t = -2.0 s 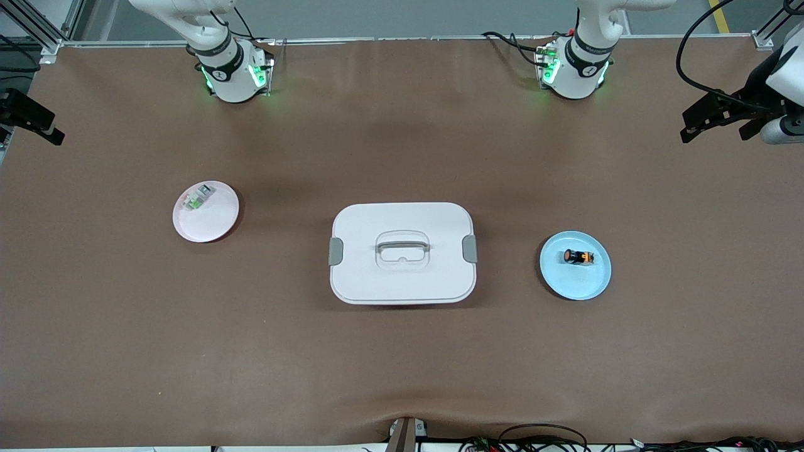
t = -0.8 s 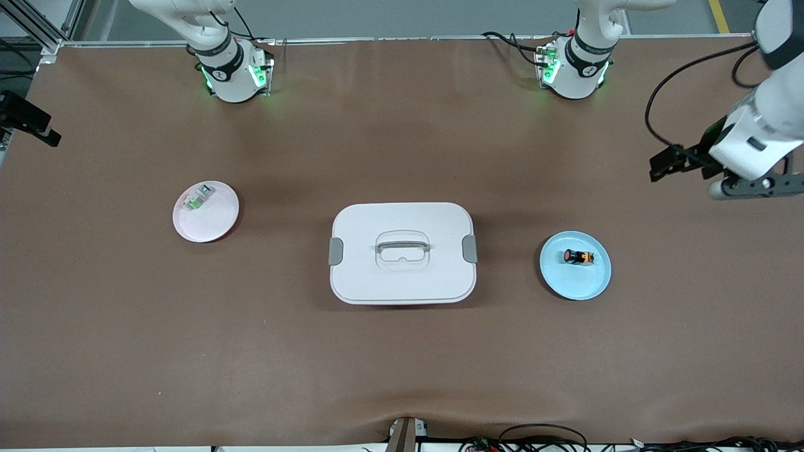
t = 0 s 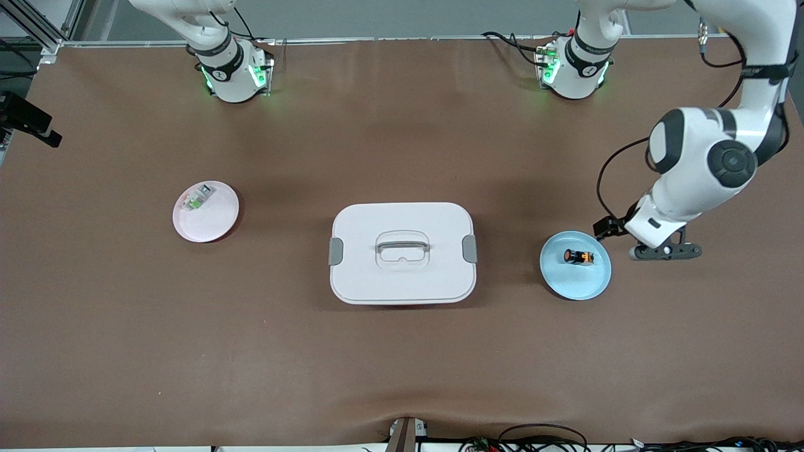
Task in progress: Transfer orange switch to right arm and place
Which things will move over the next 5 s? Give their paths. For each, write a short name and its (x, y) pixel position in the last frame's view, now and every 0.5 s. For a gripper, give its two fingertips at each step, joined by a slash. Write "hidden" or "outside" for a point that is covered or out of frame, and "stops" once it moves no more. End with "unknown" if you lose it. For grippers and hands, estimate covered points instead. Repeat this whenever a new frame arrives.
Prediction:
orange and black switch: (579, 257) (579, 257) (579, 257) (579, 257) (579, 257) (583, 260) (588, 263) (569, 261) (538, 257) (494, 250) (462, 245)
robot's left gripper: (601, 237)/(638, 236) (574, 251)/(609, 252) (566, 252)/(599, 254) (563, 253)/(594, 256) (564, 255)/(591, 258) (568, 261)/(593, 263) (580, 267)/(608, 268) (573, 269)/(602, 265) (526, 263)/(551, 251) (483, 254)/(503, 235) (451, 250)/(467, 226)
robot's right gripper: (5, 139)/(58, 142) (5, 139)/(58, 142) (6, 139)/(59, 143) (7, 139)/(60, 143) (7, 139)/(60, 143) (10, 143)/(62, 146) (15, 146)/(67, 150) (17, 147)/(69, 150) (21, 145)/(72, 148) (66, 153)/(106, 151) (132, 183)/(157, 179)

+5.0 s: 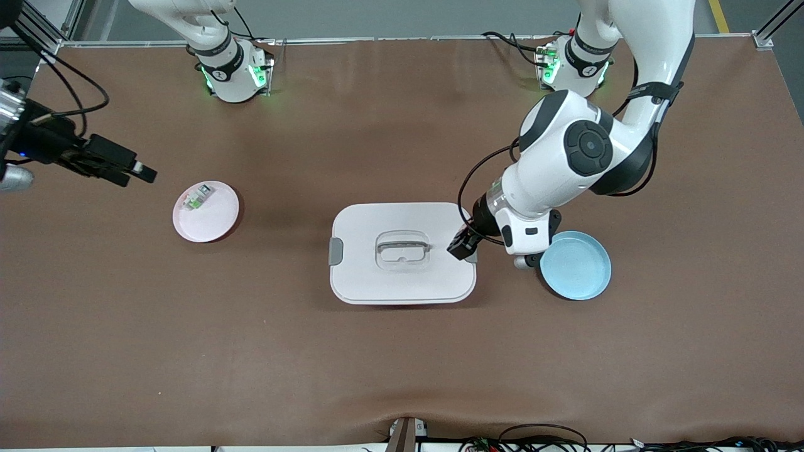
orange and black switch: (462, 245) (439, 235) (414, 218) stops
robot's left gripper: (452, 250)/(467, 226) (429, 239)/(440, 212) (404, 223)/(414, 195) (405, 226)/(414, 197) (404, 228)/(413, 199) stops
robot's right gripper: (131, 183)/(156, 179) (231, 196)/(252, 190) (289, 194)/(309, 187) (327, 204)/(351, 197) (363, 214)/(387, 209) (382, 215)/(407, 210) (396, 207)/(423, 201) (397, 208)/(423, 203) (411, 211)/(423, 208) stops

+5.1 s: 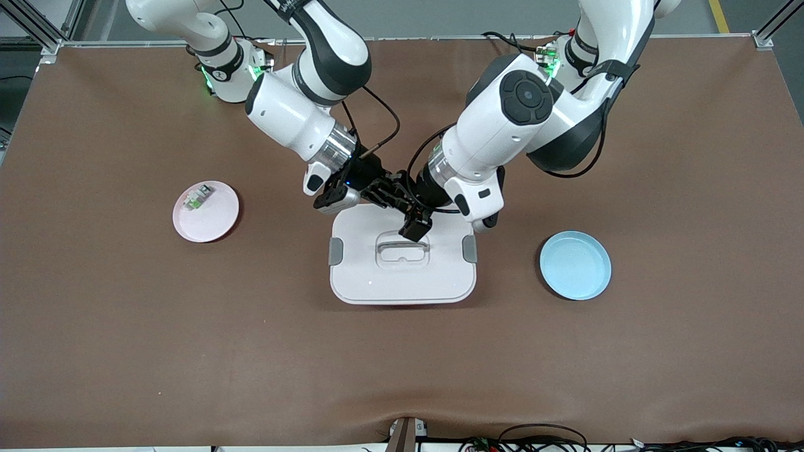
orange and black switch: (415, 223) (412, 225) (397, 229) (357, 221) (312, 211) (278, 206) (249, 201) (227, 200) (224, 200) (213, 202) (208, 207)
robot's left gripper: (404, 233)/(415, 194) (447, 241)/(463, 203) (529, 252)/(554, 219) (601, 244)/(636, 219) (669, 240)/(712, 222) (689, 232)/(739, 218) (686, 199)/(740, 190) (689, 173)/(744, 166) (677, 172)/(731, 167) stops
robot's right gripper: (413, 213)/(425, 211) (412, 215)/(425, 212) (394, 220)/(407, 216) (354, 214)/(368, 208) (297, 202)/(313, 194) (262, 202)/(276, 190) (227, 199)/(240, 185) (211, 203)/(222, 189) (210, 205)/(218, 191) (200, 208)/(207, 194) (191, 212)/(199, 200)

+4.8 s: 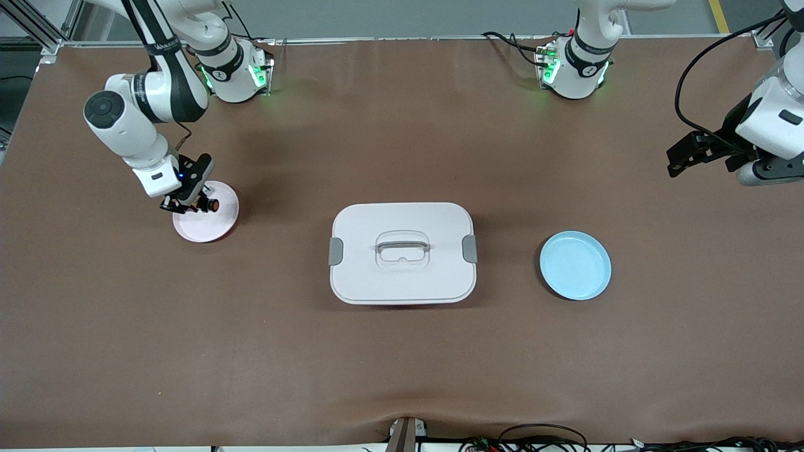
robot's left gripper: (672, 173)/(726, 167) (675, 174)/(728, 169) (675, 175)/(728, 169) (676, 176)/(729, 171) (676, 176)/(729, 171) (676, 176)/(729, 171) (675, 175)/(729, 173) (676, 177)/(730, 174) (677, 176)/(732, 175) (674, 168)/(730, 167) (675, 155)/(730, 156)
robot's right gripper: (193, 210)/(200, 197) (196, 218)/(204, 206) (199, 220)/(206, 208) (200, 221)/(208, 210) (195, 224)/(207, 205) (191, 225)/(207, 199) (179, 219)/(196, 191) (139, 210)/(162, 179) (95, 198)/(132, 175) (82, 196)/(128, 186) (25, 193)/(76, 190)

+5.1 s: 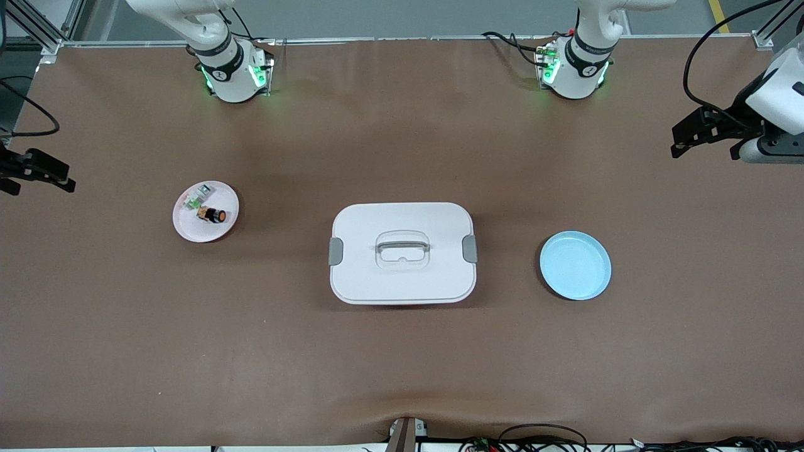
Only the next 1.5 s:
robot's right gripper: (21, 191)/(72, 188) (1, 175)/(55, 174) outside/(50, 166) (5, 152)/(59, 157)

